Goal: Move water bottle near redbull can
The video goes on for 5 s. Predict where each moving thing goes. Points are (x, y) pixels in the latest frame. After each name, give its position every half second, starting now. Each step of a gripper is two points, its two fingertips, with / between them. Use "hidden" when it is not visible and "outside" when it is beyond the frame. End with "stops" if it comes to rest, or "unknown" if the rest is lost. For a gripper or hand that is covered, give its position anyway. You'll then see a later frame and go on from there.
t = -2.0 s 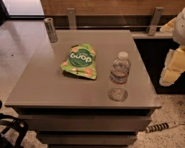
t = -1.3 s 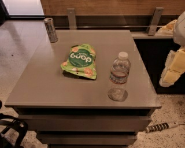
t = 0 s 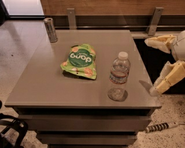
robot gripper: (152, 92)/(146, 42) (148, 90)/(144, 43) (143, 88)/(143, 45) (140, 87)/(141, 46) (140, 90)/(140, 48) (137, 91)/(135, 49) (130, 92)/(129, 50) (121, 89)/(119, 51) (113, 81)/(113, 56) (110, 77)/(110, 59) (110, 77)/(110, 60)

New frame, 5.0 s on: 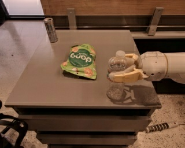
clear plastic water bottle: (117, 77) (119, 67) (122, 49) (118, 32) (115, 14) (105, 8) (95, 4) (88, 5) (85, 7) (78, 10) (75, 13)
robot gripper: (110, 77)/(110, 60) (112, 68)/(112, 52) (115, 49)/(115, 35) (111, 29)/(113, 17) (108, 10)/(110, 0) (97, 3)/(100, 0) (87, 0)/(90, 0) (80, 1)/(84, 0) (76, 3)/(80, 0) (69, 7)/(73, 0) (65, 10)/(69, 2)

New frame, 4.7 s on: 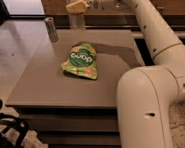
clear plastic water bottle: (76, 12) (74, 14) (72, 17) (71, 20) (70, 21) (70, 24) (69, 27) (69, 28) (68, 29) (67, 29) (66, 29)
robot gripper: (67, 8)/(71, 0) (65, 11)/(68, 3) (63, 14)/(66, 6) (62, 16)/(65, 8) (61, 17)/(64, 9) (61, 19)/(64, 11) (60, 22)/(63, 15) (59, 25)/(63, 17) (58, 25)/(62, 18) (58, 25)/(61, 18) (56, 26)/(60, 18)

